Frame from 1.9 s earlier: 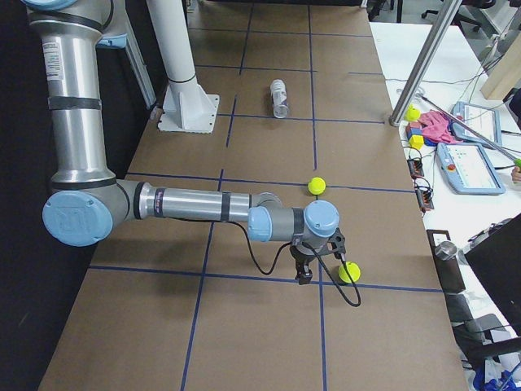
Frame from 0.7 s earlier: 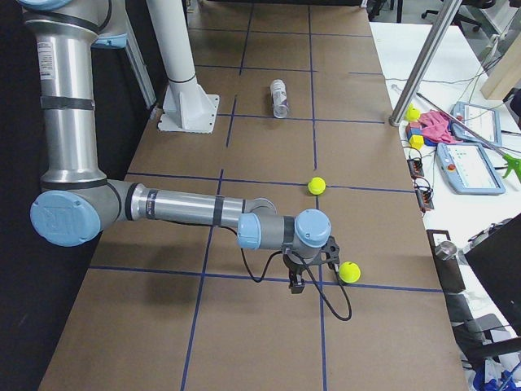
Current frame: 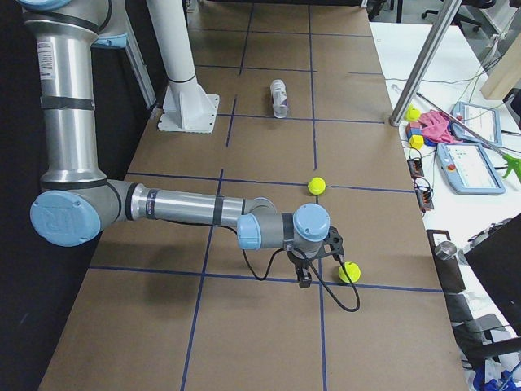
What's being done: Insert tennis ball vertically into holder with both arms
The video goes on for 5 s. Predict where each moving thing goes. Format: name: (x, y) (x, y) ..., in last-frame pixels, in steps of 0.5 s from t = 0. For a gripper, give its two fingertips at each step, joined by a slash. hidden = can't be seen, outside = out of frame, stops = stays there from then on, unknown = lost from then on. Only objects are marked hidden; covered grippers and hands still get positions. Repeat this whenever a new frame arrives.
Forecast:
robot's left gripper: outside/(288, 0) (300, 7)/(294, 12) (313, 26)/(302, 29) (307, 53)/(293, 56) (299, 71)/(282, 76) (296, 86)/(279, 91) (293, 93)/(276, 97) (287, 97)/(270, 101) (289, 101)/(272, 105) (288, 104)/(271, 107) (286, 106)/(269, 110)
robot's right gripper: (294, 253)/(300, 280) (292, 251)/(299, 278) (286, 251)/(293, 278) (281, 252)/(287, 280) (275, 256)/(283, 283) (276, 253)/(284, 280) stops

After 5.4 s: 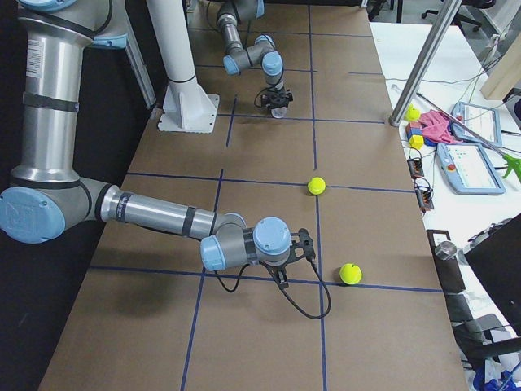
clear tennis ball can: (278, 99) (278, 100) (277, 100) (280, 96) (285, 89) (290, 83) (287, 87) (284, 92) (282, 95) stops
yellow tennis ball: (317, 186) (317, 186) (317, 186) (317, 186) (317, 186) (317, 186) (317, 186) (317, 186) (317, 186) (317, 186) (314, 170)
robot's left gripper: (286, 107)/(269, 110) (284, 108)/(268, 111) (282, 109)/(270, 112) (285, 107)/(273, 109) (294, 92)/(282, 96) (299, 83)/(287, 88) (298, 80)/(285, 84) (293, 87)/(280, 90) (290, 90)/(276, 92) stops
robot's right gripper: (274, 252)/(282, 279) (275, 252)/(282, 279) (274, 253)/(282, 280) (276, 251)/(284, 278) (284, 241)/(292, 268) (301, 222)/(309, 248) (325, 195)/(328, 221) (330, 175)/(330, 196) (323, 167)/(323, 185) (316, 177)/(317, 195) (318, 178)/(318, 194)

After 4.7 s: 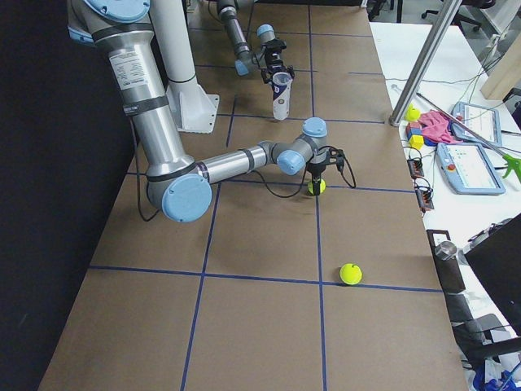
yellow tennis ball: (317, 186) (312, 158) (308, 130) (303, 103) (294, 93) (285, 83) (277, 74) (275, 87) (274, 101) (274, 115) (274, 116)
robot's right gripper: (316, 177)/(317, 194) (320, 179)/(320, 191) (321, 150)/(322, 162) (306, 99)/(304, 111) (292, 76)/(289, 88) (284, 71)/(281, 83) (279, 70)/(276, 81) (280, 69)/(277, 80) (282, 70)/(279, 82) (283, 65)/(278, 81) (287, 66)/(281, 82)

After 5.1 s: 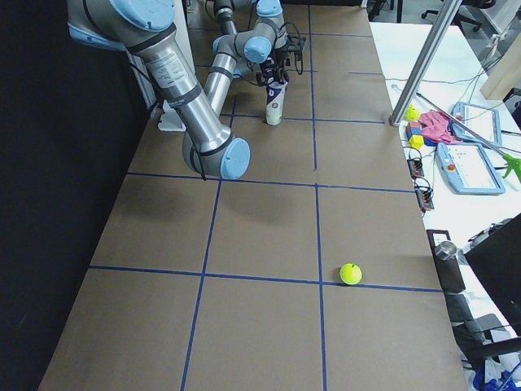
yellow tennis ball: (350, 273) (350, 273) (350, 273) (350, 273) (350, 273) (351, 273) (351, 273) (352, 274) (348, 216) (333, 152) (286, 86)
robot's right gripper: (288, 68)/(283, 85) (307, 109)/(305, 127) (319, 175)/(324, 195) (333, 224)/(342, 246) (343, 247)/(352, 269) (344, 258)/(354, 280) (342, 262)/(352, 283) (343, 265)/(353, 283) (357, 235)/(365, 249) (323, 139)/(325, 152) (281, 76)/(278, 88)

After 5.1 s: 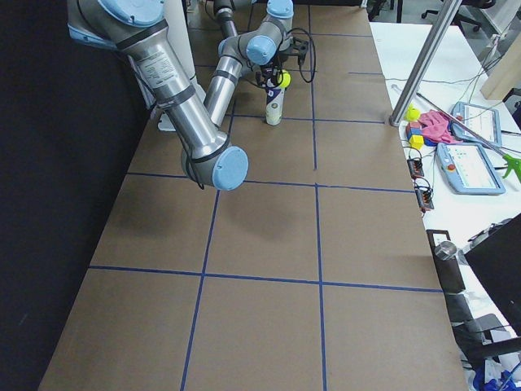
yellow tennis ball: (282, 79) (280, 76) (278, 73) (276, 88) (274, 107) (274, 107) (274, 107) hidden hidden hidden (274, 107)
robot's left gripper: (285, 91)/(269, 94) (285, 91)/(269, 93) (285, 91)/(269, 93) (286, 91)/(269, 93) (288, 89)/(271, 92) (289, 81)/(272, 85) (287, 77)/(270, 79) (298, 63)/(282, 67) (321, 46)/(307, 54) (327, 33)/(318, 42) (325, 13)/(321, 22)
robot's right gripper: (280, 74)/(277, 85) (275, 63)/(271, 74) (275, 65)/(271, 76) (277, 64)/(272, 80) (283, 64)/(277, 81) (296, 71)/(289, 88) (301, 73)/(294, 91) (314, 102)/(310, 120) (331, 153)/(332, 173) (343, 184)/(344, 207) (336, 209)/(342, 233)

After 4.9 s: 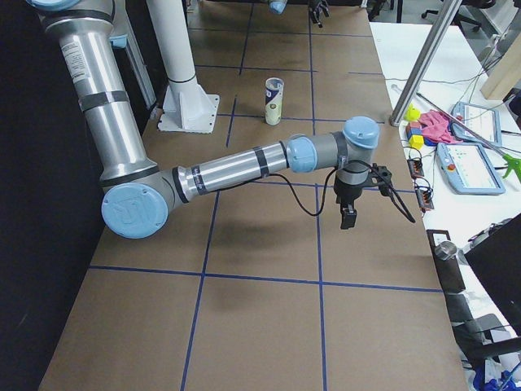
robot's left gripper: (327, 18)/(321, 28) (316, 1)/(313, 7) outside/(299, 1) outside outside outside outside outside/(287, 0) outside/(288, 0) outside outside
robot's right gripper: (339, 203)/(344, 227) (317, 226)/(324, 252) (304, 240)/(311, 267) (303, 243)/(311, 271) (301, 245)/(308, 272) (299, 244)/(308, 272) (298, 243)/(307, 270) (296, 244)/(305, 271) (291, 247)/(299, 274) stops

